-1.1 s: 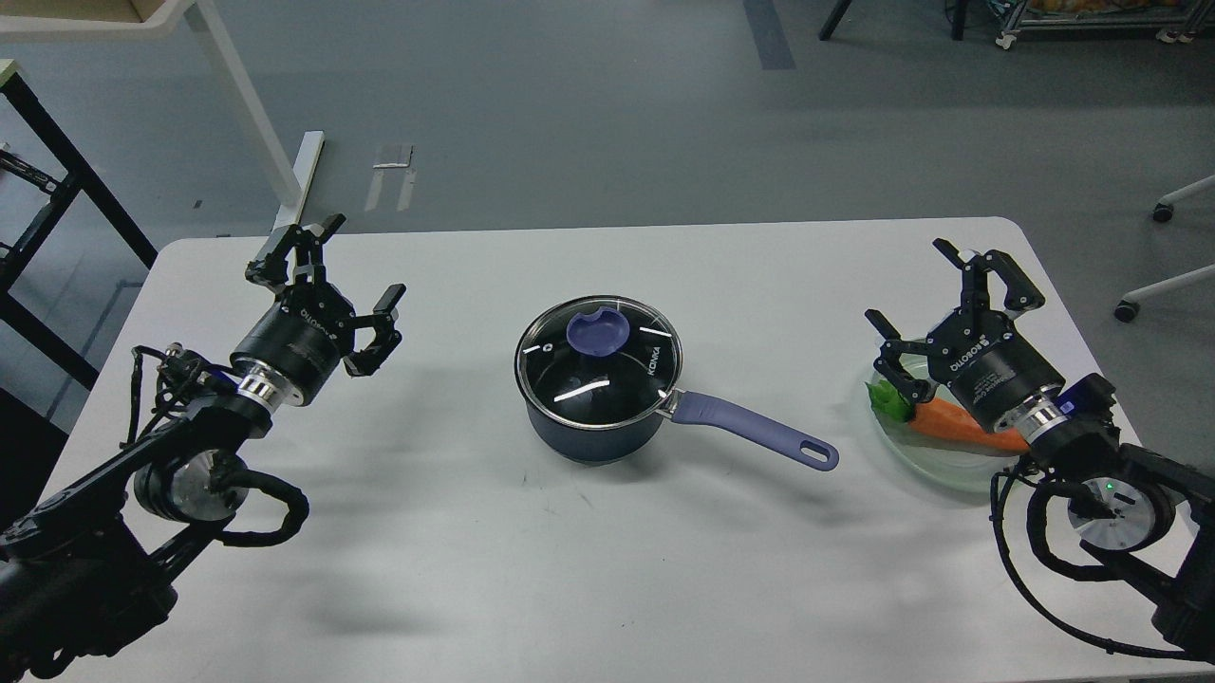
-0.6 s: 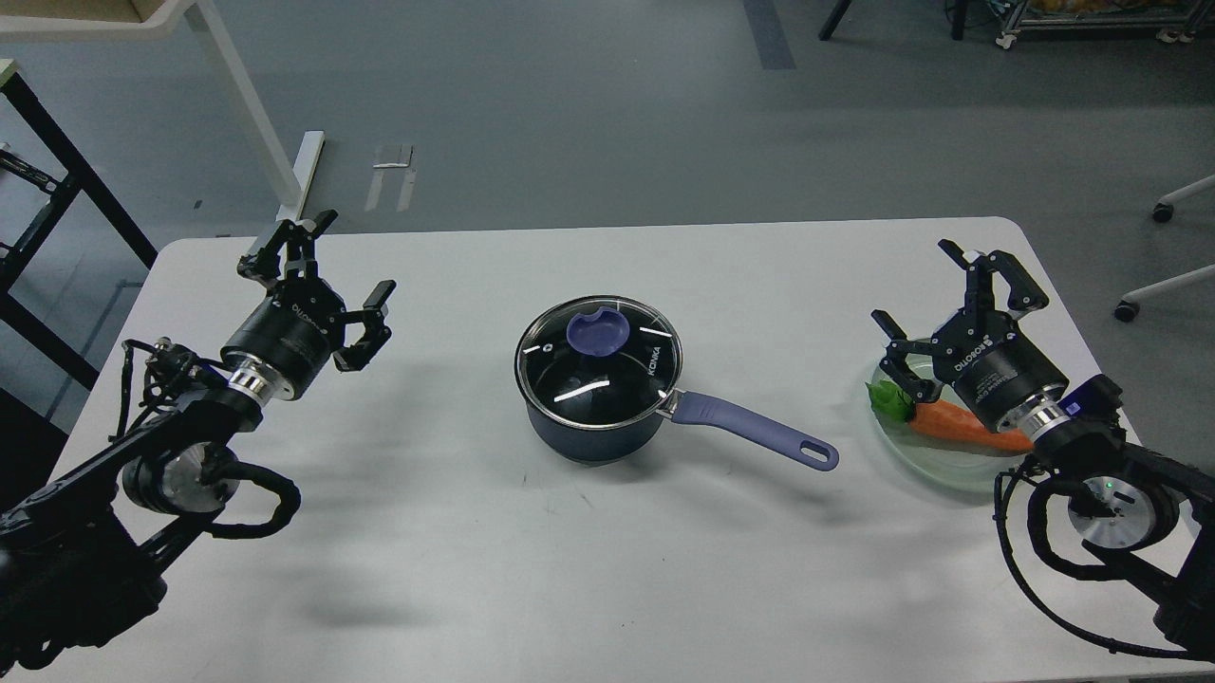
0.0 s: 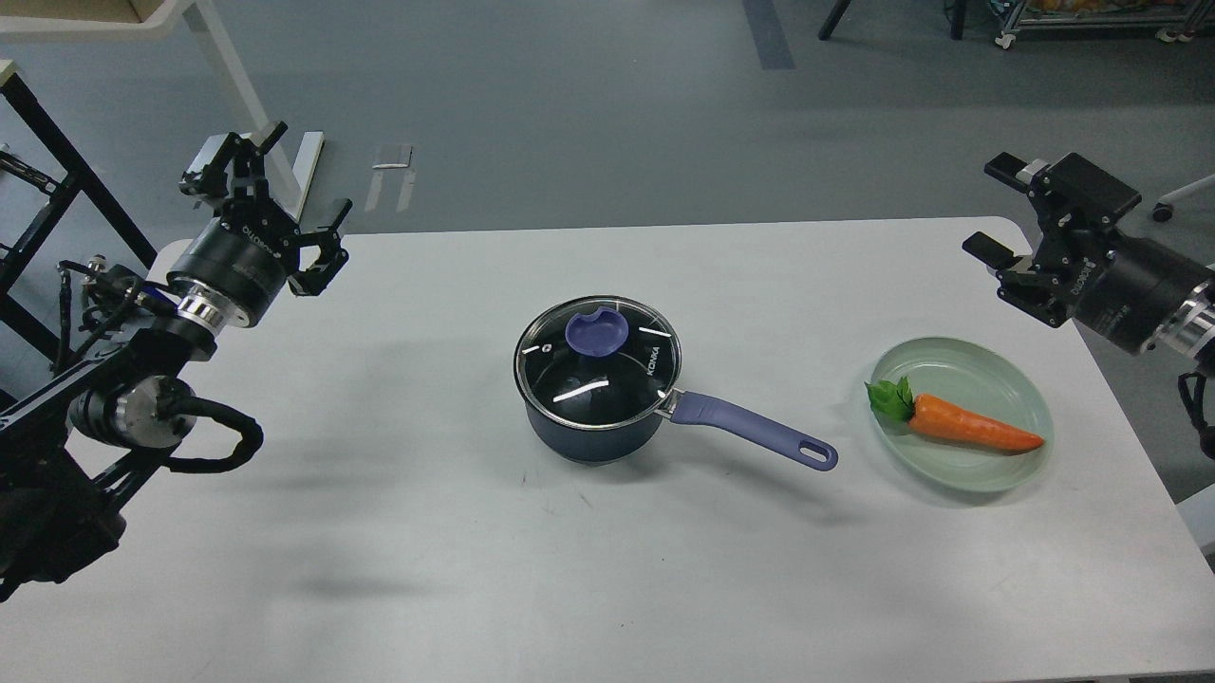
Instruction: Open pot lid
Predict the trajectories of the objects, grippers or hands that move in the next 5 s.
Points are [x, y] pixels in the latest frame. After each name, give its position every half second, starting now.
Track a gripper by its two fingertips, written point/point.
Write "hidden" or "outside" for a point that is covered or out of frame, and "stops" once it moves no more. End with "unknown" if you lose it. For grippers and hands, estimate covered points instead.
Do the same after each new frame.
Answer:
robot's left gripper: [281, 121]/[343, 192] [336, 80]/[398, 159] [345, 80]/[406, 160] [353, 78]/[414, 158] [357, 81]/[418, 162] [360, 82]/[420, 162] [364, 85]/[423, 165] [532, 108]/[519, 148] [654, 343]/[619, 271] [638, 359]/[604, 291] [628, 371]/[594, 309]
robot's right gripper: [984, 158]/[967, 229] [840, 336]/[885, 295] [761, 413]/[789, 354] [761, 454]/[782, 408] [728, 458]/[746, 416] [739, 463]/[750, 437] [738, 457]/[747, 437] stops

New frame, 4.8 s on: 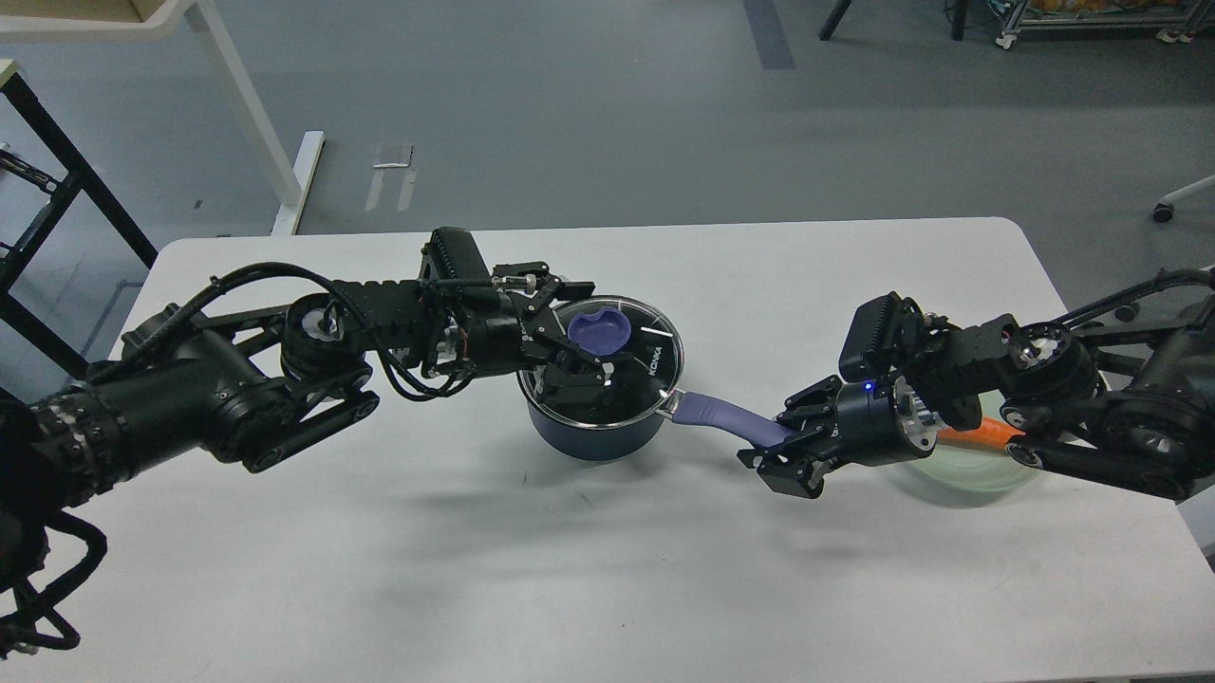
glass lid with purple knob: [598, 360] [598, 360] [549, 315] [438, 342] [330, 427] [316, 447] [309, 457] stops
robot's left gripper: [629, 364]/[595, 298] [625, 354]/[611, 330] [625, 302]/[616, 284] [405, 299]/[394, 280] [339, 417]/[327, 401] [323, 463]/[289, 419] [332, 419]/[284, 363] [315, 142]/[292, 191] [295, 96]/[310, 174] [287, 94]/[312, 175] [303, 115]/[341, 192]
robot's right gripper: [735, 464]/[744, 445] [735, 466]/[744, 447] [736, 465]/[745, 446] [739, 463]/[748, 444] [739, 464]/[748, 445] [740, 464]/[748, 445] [739, 464]/[748, 443] [738, 464]/[748, 444] [748, 481]/[777, 422] [777, 332]/[819, 307] [892, 112]/[874, 195]

